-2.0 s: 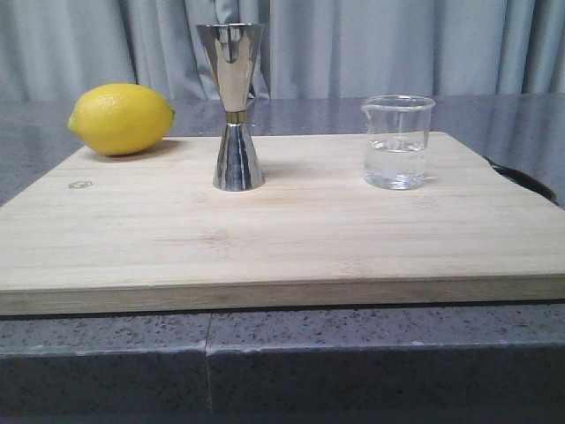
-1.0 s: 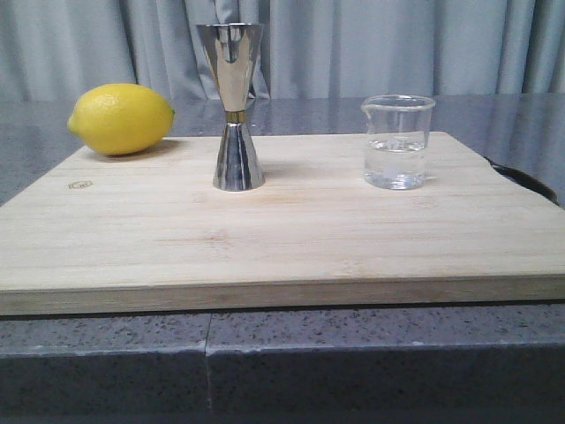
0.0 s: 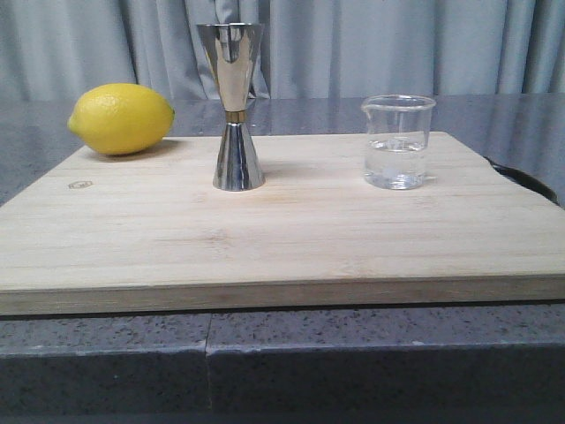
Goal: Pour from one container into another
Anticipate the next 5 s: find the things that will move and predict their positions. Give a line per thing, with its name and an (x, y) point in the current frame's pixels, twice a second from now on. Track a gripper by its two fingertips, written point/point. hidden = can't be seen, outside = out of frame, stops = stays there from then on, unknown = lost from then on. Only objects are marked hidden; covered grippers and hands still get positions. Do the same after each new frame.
robot's left gripper: outside outside outside outside outside outside (90, 94)/(97, 95) (147, 112)/(151, 111) (230, 100)/(239, 106) (270, 110)/(282, 113) (276, 113)/(282, 114)

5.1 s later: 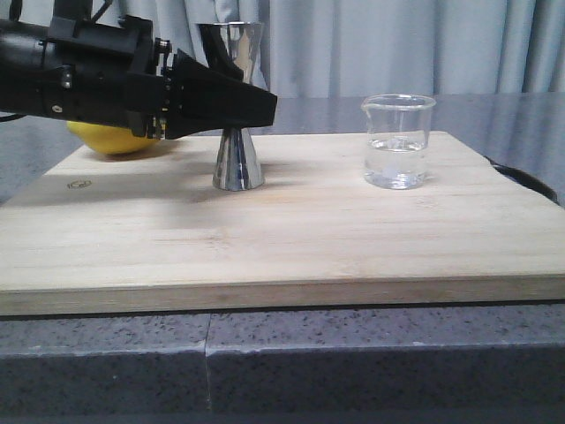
steel double-cone jigger: (235, 108) (235, 97) (236, 87) (236, 70) (237, 44) (237, 39) stops
robot's left gripper: (277, 110)/(283, 111) (279, 96)/(285, 97) (280, 94)/(285, 95) (284, 39)/(289, 38) (285, 27)/(290, 26) stops
robot's right gripper: outside outside outside outside outside outside (360, 93)/(433, 84) (355, 131)/(427, 115) (338, 154)/(408, 138) (344, 162)/(412, 147) (355, 164)/(401, 153)

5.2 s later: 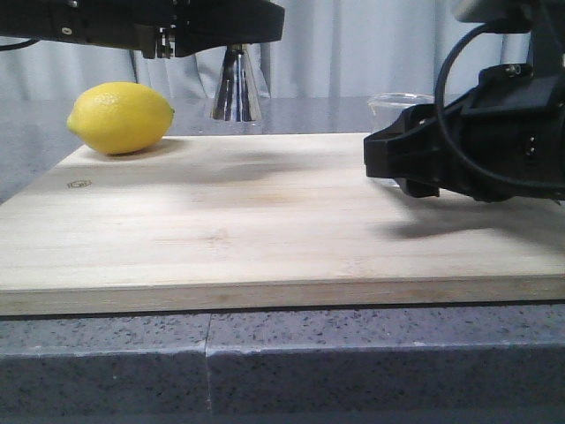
small glass beaker: (402, 140) (403, 73) hidden hidden hidden hidden hidden hidden hidden hidden hidden
robot's right gripper: (357, 163)/(399, 153) (370, 108)/(413, 102) outside outside outside outside outside outside outside outside outside

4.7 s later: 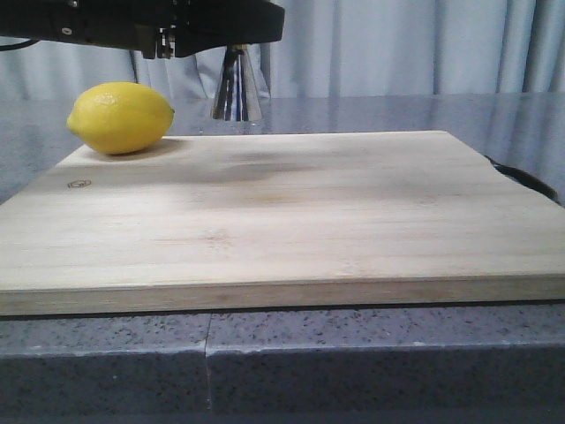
small glass beaker: hidden hidden hidden hidden hidden (478, 0) (463, 33) (438, 89) (423, 125) (425, 133) (425, 133)
robot's right gripper: outside outside outside outside outside outside (444, 71)/(487, 66) (391, 119)/(429, 113) (379, 144)/(417, 137) (374, 161)/(428, 150) (442, 181)/(512, 172)

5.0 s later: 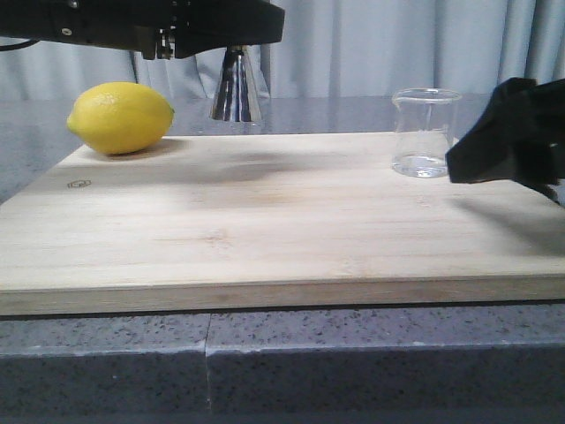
steel double-cone jigger: (237, 40) (237, 40) (237, 40) (236, 53) (236, 65) (237, 73) (237, 81) (239, 102) (231, 107) stops
robot's left gripper: (285, 28)/(290, 27) (285, 28)/(290, 27) (285, 28)/(290, 27) (285, 28)/(290, 27) (286, 55)/(290, 53) (286, 62)/(289, 65) (287, 61)/(291, 64) (289, 97)/(293, 100) (288, 96)/(294, 101) (275, 97)/(285, 107) (152, 31)/(157, 42)
robot's right gripper: (442, 181)/(512, 172) outside outside outside outside outside outside outside outside stops

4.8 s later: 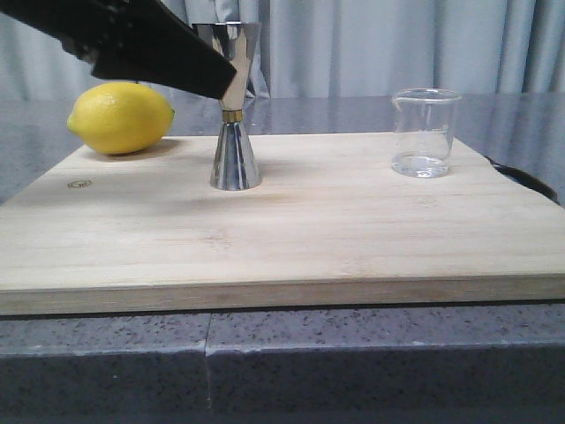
robot's left gripper: (223, 68)/(229, 82) outside outside outside stops

